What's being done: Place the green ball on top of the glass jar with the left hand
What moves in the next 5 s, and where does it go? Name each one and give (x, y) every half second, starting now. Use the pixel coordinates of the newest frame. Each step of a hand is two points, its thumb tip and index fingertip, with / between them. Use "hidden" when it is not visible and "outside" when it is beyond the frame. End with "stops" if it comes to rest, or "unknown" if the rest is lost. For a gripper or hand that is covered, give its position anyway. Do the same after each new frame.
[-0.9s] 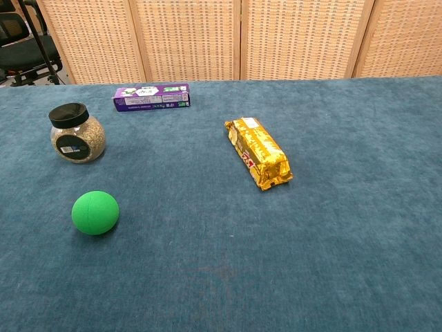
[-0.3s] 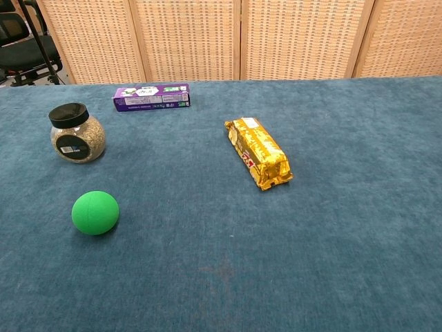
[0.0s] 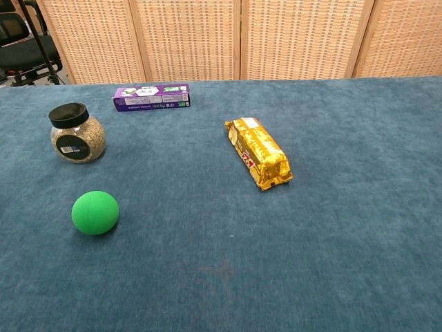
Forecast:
green ball: (95, 213) (95, 213) (95, 213) (97, 208) (94, 183) (72, 92) (57, 89) (52, 90) (58, 95) stops
left robot hand: outside (40, 226)/(99, 135) (84, 238)/(128, 168) (87, 229)/(119, 184) (84, 201)/(110, 163) (65, 111)/(83, 70) (52, 104)/(67, 69) (49, 104)/(62, 72) (55, 108)/(67, 77) (58, 109)/(69, 78) (57, 113)/(68, 76)

